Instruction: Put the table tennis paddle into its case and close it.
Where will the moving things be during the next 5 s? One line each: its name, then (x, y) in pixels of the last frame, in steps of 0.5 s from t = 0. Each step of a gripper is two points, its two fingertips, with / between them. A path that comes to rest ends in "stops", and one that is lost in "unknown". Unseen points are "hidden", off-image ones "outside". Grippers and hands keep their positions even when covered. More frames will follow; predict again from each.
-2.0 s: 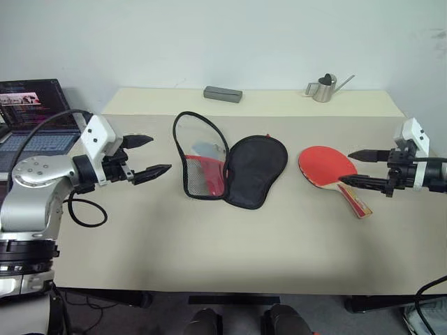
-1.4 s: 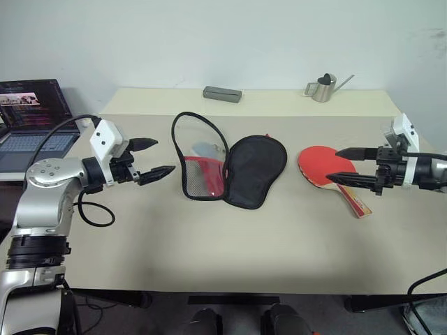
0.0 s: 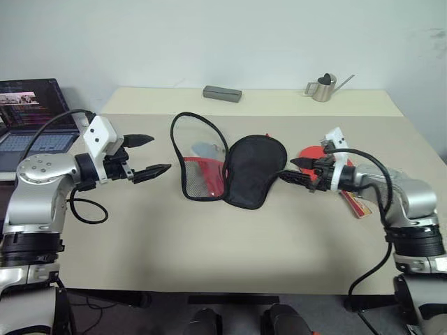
red table tennis paddle: (332, 175) (332, 175) (332, 175) (332, 175) (332, 175) (332, 175) (334, 173) (341, 169) stops
red and black paddle case: (229, 165) (229, 165) (228, 165) (227, 165) (228, 167) (245, 170) (250, 171) (257, 171) (254, 172) (256, 171) (256, 169)
blue and white pom-pom keychain: (205, 153) (205, 153) (203, 153) (203, 153) (203, 154) (209, 149) (213, 148) stops
left gripper: (155, 138)/(172, 165) (169, 147)/(181, 175) (169, 145)/(181, 174) (170, 147)/(182, 175) (175, 155)/(186, 185) (184, 163)/(191, 194) (186, 163)/(193, 193) (187, 162)/(194, 192) (188, 161)/(195, 190) (187, 158)/(195, 187) (188, 149)/(196, 179)
right gripper: (290, 161)/(276, 174) (286, 169)/(267, 174) (274, 178)/(256, 181) (269, 181)/(265, 183) (272, 184)/(269, 186) (294, 184)/(291, 184) (299, 182)/(295, 183) (311, 172)/(305, 174) (324, 154)/(308, 162) (348, 156)/(326, 165) (372, 168)/(350, 173)

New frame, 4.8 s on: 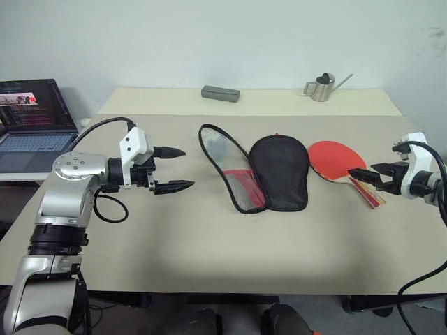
red table tennis paddle: (343, 169) (343, 169) (342, 169) (341, 169) (338, 162) (332, 144) (310, 139) (282, 150) (273, 156) (273, 159) (273, 163)
left gripper: (186, 154)/(195, 182) (191, 142)/(198, 173) (182, 137)/(191, 167) (181, 137)/(191, 167) (180, 139)/(190, 169) (179, 142)/(190, 171) (177, 144)/(189, 173) stops
right gripper: (370, 165)/(348, 171) (375, 172)/(353, 175) (365, 182)/(344, 186) (362, 182)/(347, 186) (357, 176)/(345, 180) (349, 161)/(338, 165) (325, 157)/(314, 161) (298, 170)/(288, 173) (291, 177)/(281, 180) (289, 180)/(279, 183) (287, 182)/(277, 186)

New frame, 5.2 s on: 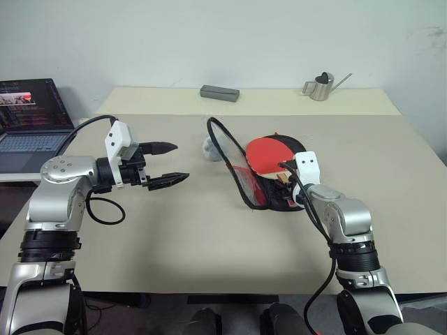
red and black paddle case: (259, 167) (262, 166) (262, 166) (261, 166) (265, 165) (271, 163) (276, 161) (276, 161) (277, 162) (275, 161) (260, 167)
left gripper: (178, 147)/(189, 174) (178, 147)/(189, 174) (178, 147)/(189, 174) (177, 147)/(189, 174) (177, 147)/(189, 174) (177, 147)/(189, 174) (176, 146)/(188, 174) (176, 146)/(188, 174) (176, 146)/(188, 174) (177, 144)/(189, 170) (170, 140)/(186, 163)
right gripper: (286, 184)/(276, 187) (287, 182)/(275, 188) (290, 181)/(273, 189) (291, 181)/(272, 189) (290, 181)/(272, 189) (291, 181)/(272, 190) (293, 181)/(275, 189) (292, 180)/(274, 188) (290, 175)/(272, 185) (281, 166)/(264, 179) (257, 171)/(235, 181)

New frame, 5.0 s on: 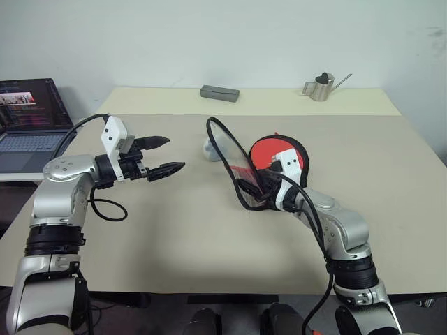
red and black paddle case: (260, 167) (266, 164) (263, 165) (261, 166) (266, 165) (277, 161) (284, 169) (282, 170) (283, 170) (281, 170) (279, 170)
left gripper: (170, 140)/(186, 163) (168, 146)/(183, 168) (187, 143)/(202, 166) (211, 140)/(223, 164) (228, 141)/(239, 166) (256, 142)/(263, 169) (276, 156)/(281, 182) (272, 144)/(278, 170) (219, 137)/(228, 164) (214, 135)/(225, 162) (212, 135)/(223, 161)
right gripper: (257, 171)/(235, 181) (262, 163)/(241, 173) (261, 164)/(240, 174) (262, 165)/(241, 176) (312, 166)/(290, 180) (340, 191)/(318, 206) (351, 191)/(326, 203) (348, 177)/(324, 184) (323, 170)/(303, 169) (310, 175)/(295, 174) (296, 179)/(287, 177)

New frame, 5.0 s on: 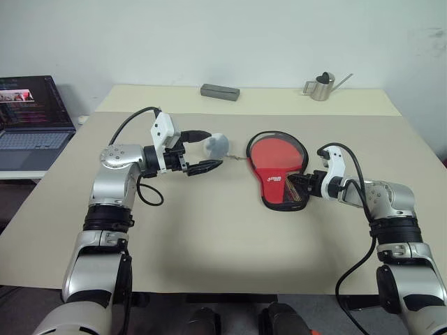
red table tennis paddle: (279, 165) (280, 166) (280, 172) (280, 187) (281, 200) (284, 213) (286, 223) stops
red and black paddle case: (279, 170) (280, 170) (280, 176) (280, 192) (281, 206) (284, 220) (286, 230) stops
blue and white pom-pom keychain: (217, 147) (217, 147) (219, 147) (229, 149) (238, 155) (241, 164) (242, 170) stops
left gripper: (212, 135)/(223, 161) (202, 148)/(212, 174) (199, 170)/(207, 198) (201, 188)/(203, 220) (208, 206)/(205, 241) (218, 214)/(211, 251) (226, 212)/(217, 249) (226, 210)/(218, 247) (220, 202)/(214, 237) (208, 181)/(209, 212) (201, 166)/(206, 194)
right gripper: (296, 179)/(287, 177) (295, 182)/(291, 179) (294, 188)/(291, 186) (293, 206)/(289, 204) (295, 221)/(292, 219) (298, 235)/(295, 233) (302, 245)/(298, 243) (306, 248)/(300, 245) (307, 230)/(298, 233) (301, 185)/(288, 205) (285, 176)/(273, 203)

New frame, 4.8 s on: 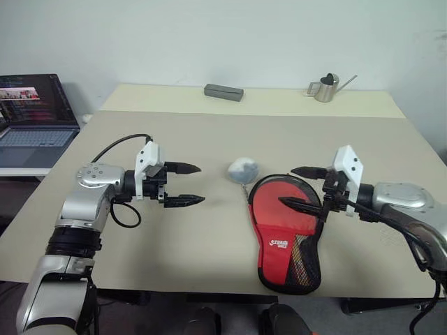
blue and white pom-pom keychain: (243, 171) (242, 171) (242, 171) (240, 171) (242, 171) (245, 170) (247, 170) (248, 169) (250, 166) (254, 164) (261, 162)
left gripper: (201, 170)/(205, 198) (200, 162)/(206, 189) (200, 156)/(208, 181) (215, 151)/(223, 176) (227, 150)/(233, 174) (235, 154)/(239, 175) (241, 161)/(244, 175) (244, 163)/(246, 174) (246, 161)/(247, 171) (251, 159)/(251, 169) (258, 158)/(258, 167)
right gripper: (291, 170)/(278, 198) (277, 185)/(266, 210) (266, 195)/(256, 218) (264, 194)/(254, 217) (263, 193)/(253, 216) (264, 193)/(254, 215) (268, 192)/(256, 213) (272, 193)/(259, 214) (270, 193)/(258, 215) (271, 194)/(260, 217) (275, 198)/(265, 221)

